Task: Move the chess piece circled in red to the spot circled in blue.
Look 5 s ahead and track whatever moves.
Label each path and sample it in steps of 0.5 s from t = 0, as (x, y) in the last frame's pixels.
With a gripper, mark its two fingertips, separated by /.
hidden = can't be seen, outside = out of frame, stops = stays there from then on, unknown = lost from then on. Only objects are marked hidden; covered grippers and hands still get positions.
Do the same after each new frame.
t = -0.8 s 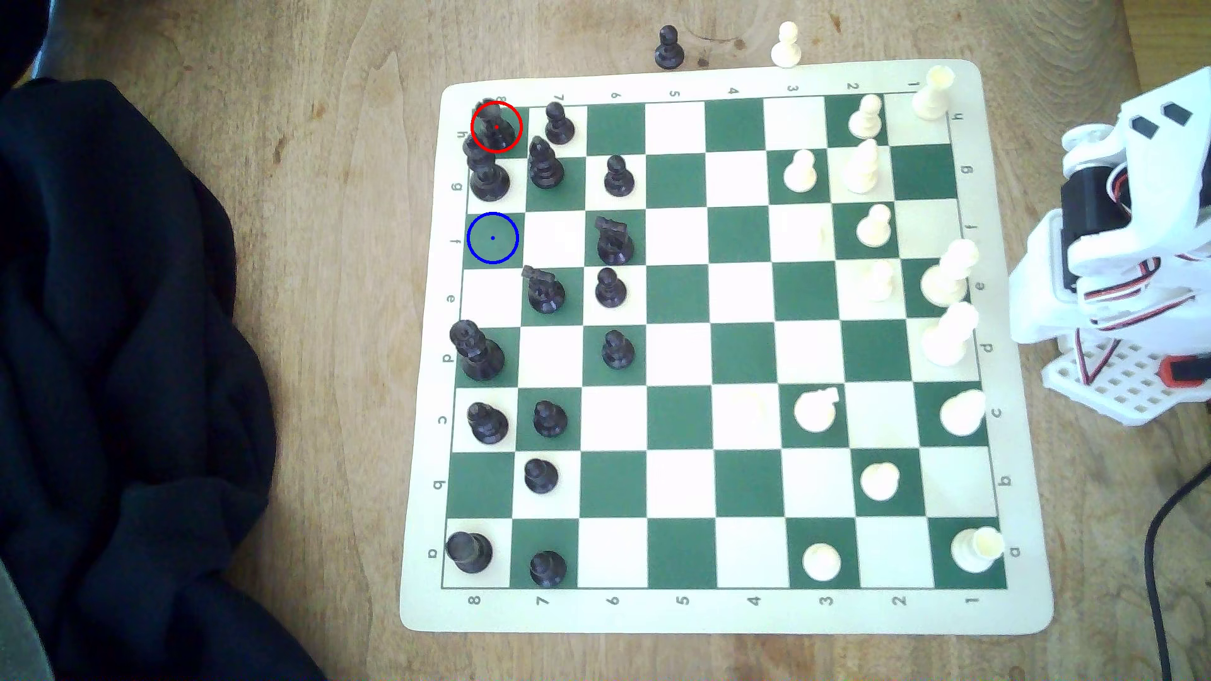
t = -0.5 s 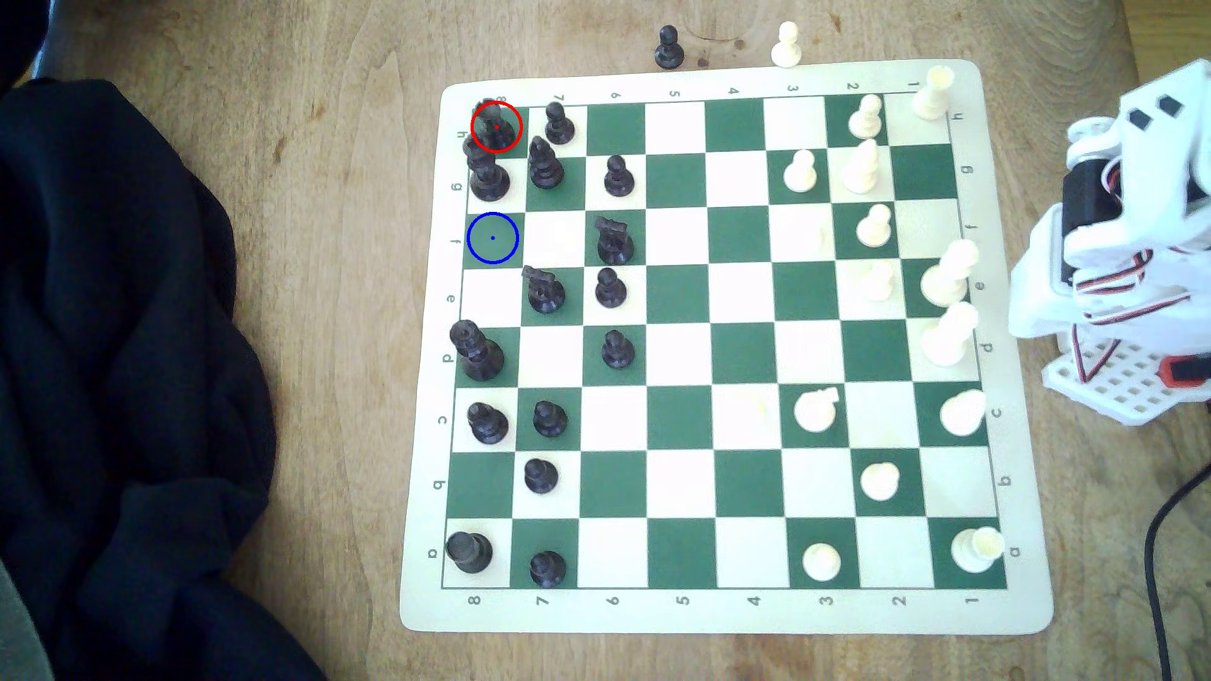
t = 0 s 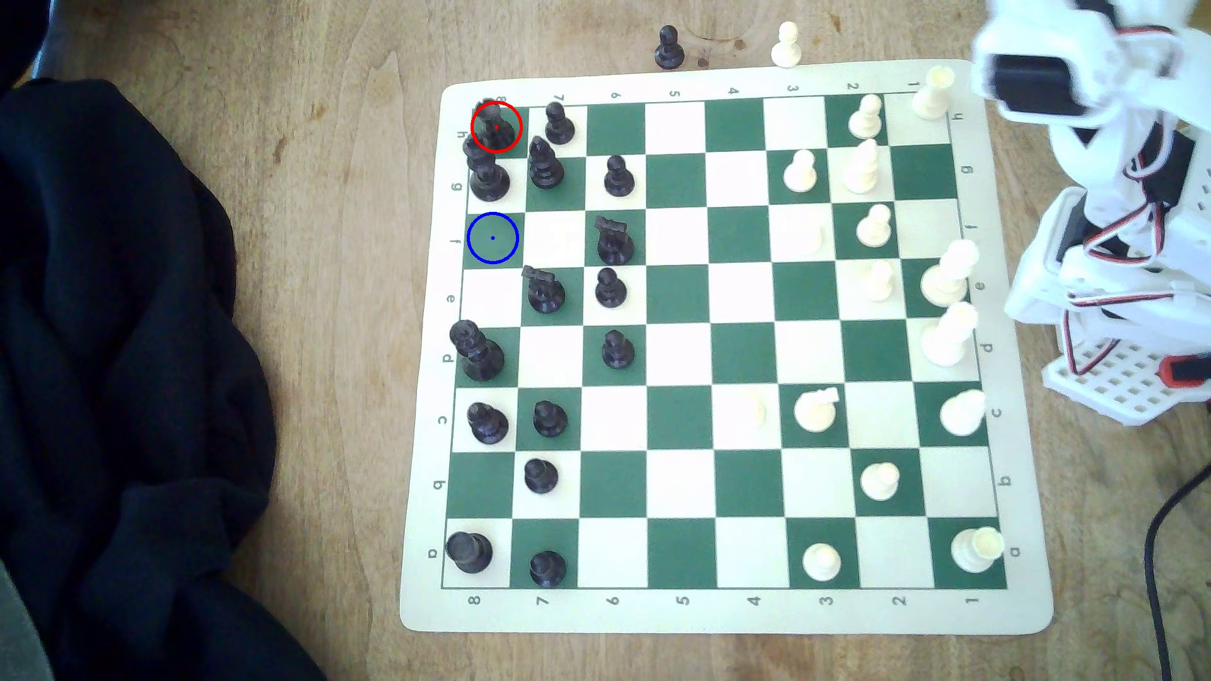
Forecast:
gripper: outside outside outside outside (488, 29)/(490, 26) (470, 85)/(475, 78) (483, 114)/(488, 106) (484, 125)/(494, 110) (474, 123)/(483, 108) (469, 115)/(480, 98) (475, 124)/(485, 108)

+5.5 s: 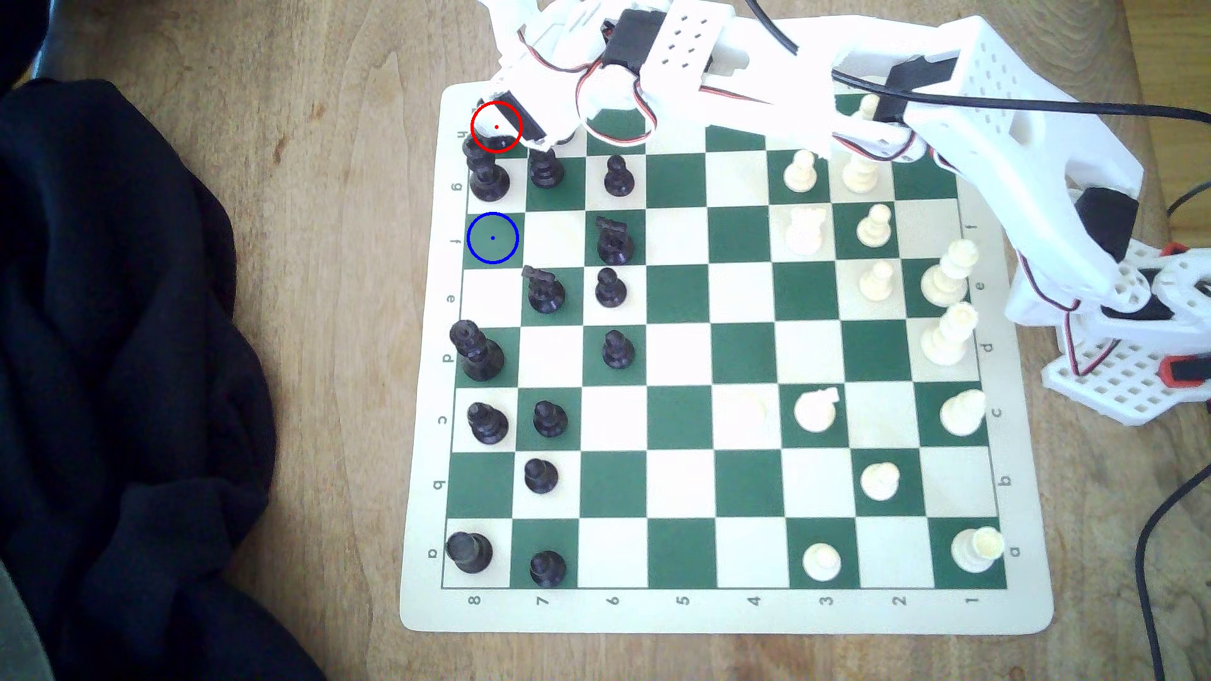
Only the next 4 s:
black rook: (494, 127) (481, 101) (467, 76) (494, 188) (508, 225) (500, 221) (488, 219) (489, 232) (490, 235)
gripper: (473, 123)/(481, 111) (453, 72)/(460, 59) (442, 73)/(449, 58) (484, 223)/(487, 206) (490, 239)/(493, 223) (474, 231)/(477, 216) (462, 223)/(465, 209) (469, 238)/(472, 224) (476, 242)/(481, 219)

